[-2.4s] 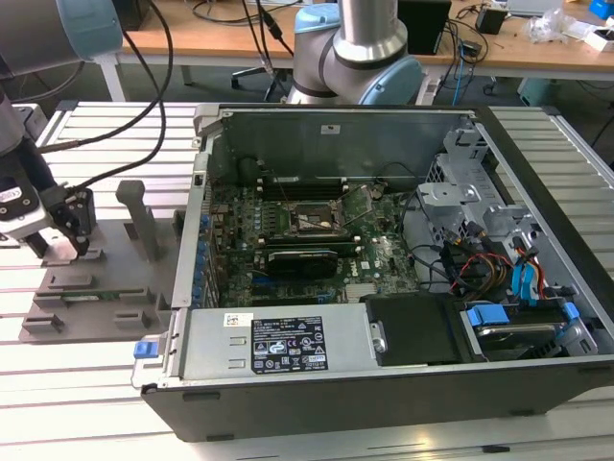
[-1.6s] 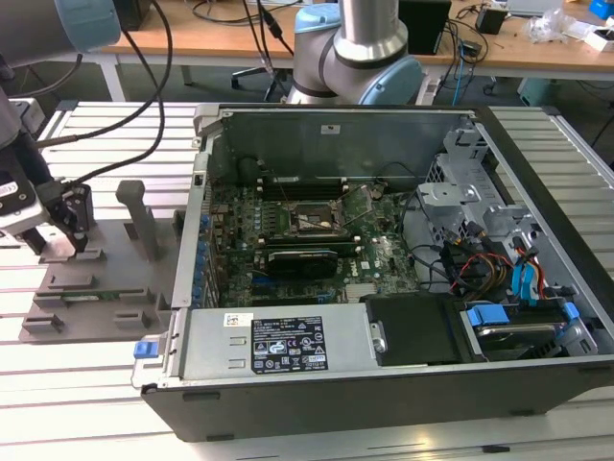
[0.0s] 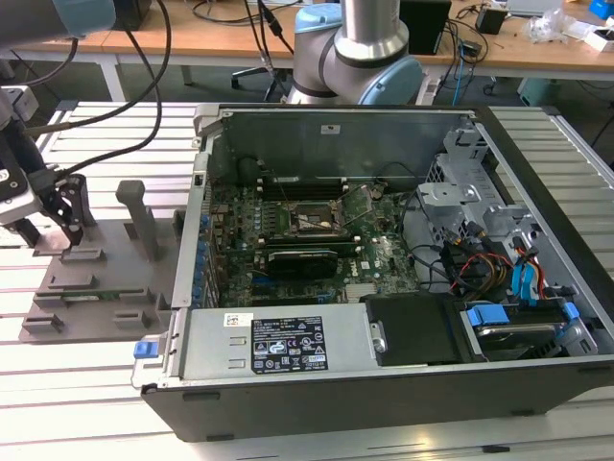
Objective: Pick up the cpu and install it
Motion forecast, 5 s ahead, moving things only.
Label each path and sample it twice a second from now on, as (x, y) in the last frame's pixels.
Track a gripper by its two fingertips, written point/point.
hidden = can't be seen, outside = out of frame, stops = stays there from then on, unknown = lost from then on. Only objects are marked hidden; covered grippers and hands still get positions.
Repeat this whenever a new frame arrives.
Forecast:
silver square CPU chip: (54, 241) (52, 239) (51, 238) (50, 236) (48, 235) (47, 233) (46, 232) (44, 230) (43, 229) (42, 227) (40, 224)
gripper: (76, 245)/(39, 248) (75, 243)/(38, 246) (74, 242)/(36, 244) (73, 240)/(35, 242) (72, 238)/(34, 241) (71, 236)/(33, 239) (70, 235)/(32, 238) (70, 234)/(31, 237) (69, 232)/(30, 235) (68, 231)/(28, 233) (66, 228)/(26, 231)

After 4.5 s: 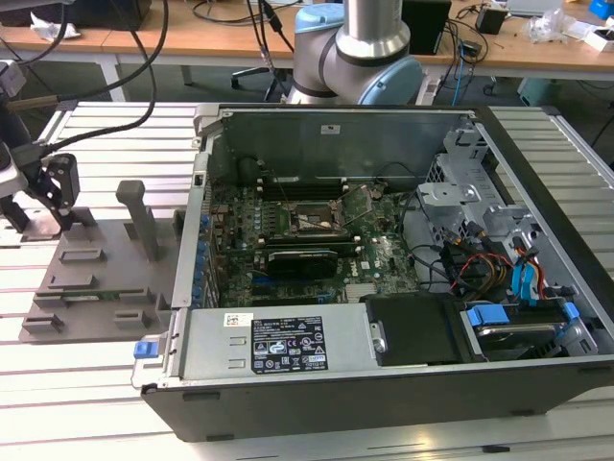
silver square CPU chip: (42, 227) (40, 224) (39, 223) (36, 219) (34, 216) (31, 213) (26, 206) (21, 196) (19, 193) (17, 190) (15, 186)
gripper: (68, 231)/(28, 233) (66, 228)/(26, 231) (65, 226)/(25, 229) (63, 224)/(23, 226) (62, 221)/(21, 224) (60, 218)/(19, 220) (58, 215)/(17, 217) (50, 202)/(7, 205) (48, 199)/(5, 202) (46, 196)/(2, 198) (44, 193)/(0, 195)

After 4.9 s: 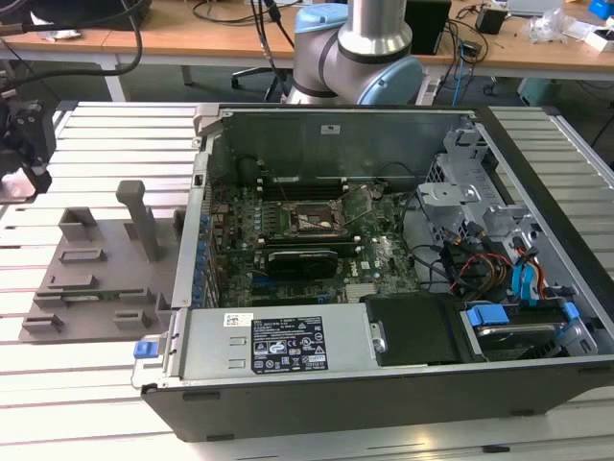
silver square CPU chip: (15, 187) (13, 183) (10, 179) (7, 175) (4, 171) (2, 164) (0, 156) (0, 150) (0, 145) stops
gripper: (45, 194)/(1, 196) (43, 191)/outside (41, 187)/outside (39, 184)/outside (36, 179)/outside (32, 173)/outside (28, 167)/outside (23, 159)/outside (18, 151)/outside stops

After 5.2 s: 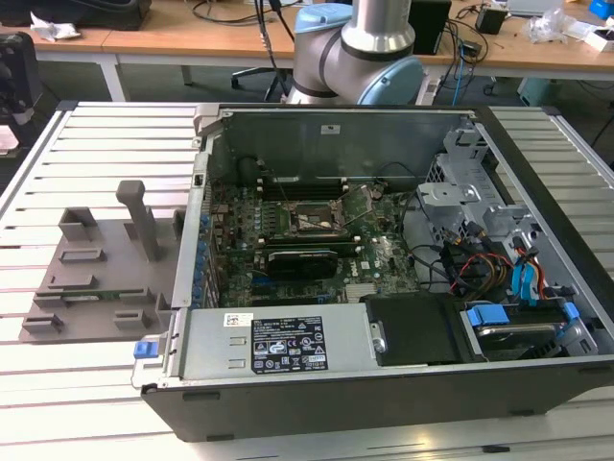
silver square CPU chip: (1, 140) (9, 140) (19, 140) (30, 140) (39, 140) (48, 140) (57, 140) (66, 140) (75, 140) (83, 140) (92, 140)
gripper: (28, 148)/outside (41, 148)/outside (52, 148)/(3, 150) (62, 148)/(14, 150) (73, 148)/(25, 150) (84, 148)/(36, 150) (92, 148)/(45, 150) (100, 148)/(54, 150) (110, 148)/(63, 150) (117, 148)/(71, 150) (126, 148)/(80, 150)

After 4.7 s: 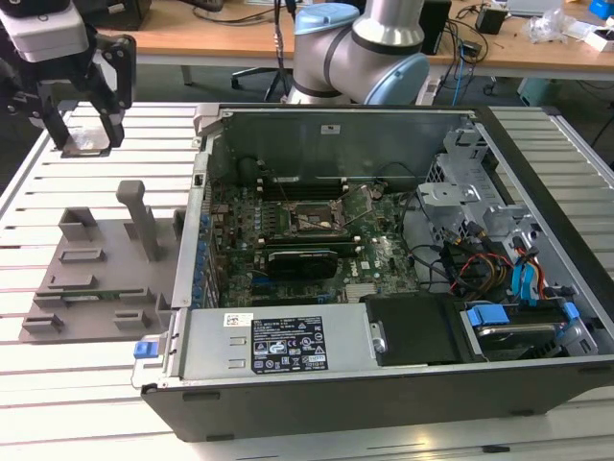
silver square CPU chip: (85, 140) (96, 140) (107, 140) (118, 140) (130, 138) (143, 136) (156, 134) (165, 134) (174, 134) (181, 134) (190, 134)
gripper: (120, 148)/(74, 150) (129, 148)/(83, 150) (136, 148)/(91, 150) (150, 148)/(105, 150) (162, 143)/(118, 145) (174, 141)/(130, 143) (186, 141)/(143, 143) (193, 141)/(150, 143) (201, 141)/(159, 143) (210, 141)/(168, 143) (217, 141)/(176, 143)

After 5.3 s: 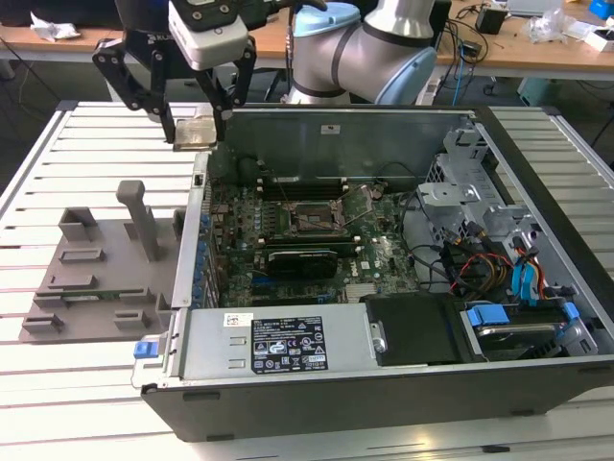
silver square CPU chip: (195, 134) (202, 134) (209, 134) (218, 134) (228, 134) (237, 134) (246, 134) (254, 134) (262, 134) (269, 134) (278, 134)
gripper: (221, 141)/(179, 143) (227, 141)/(186, 143) (233, 141)/(192, 143) (237, 141)/(196, 143) (247, 141)/(206, 143) (259, 141)/(219, 142) (269, 141)/(229, 142) (276, 140)/(236, 142) (284, 140)/(244, 142) (291, 140)/(251, 142) (298, 140)/(258, 142)

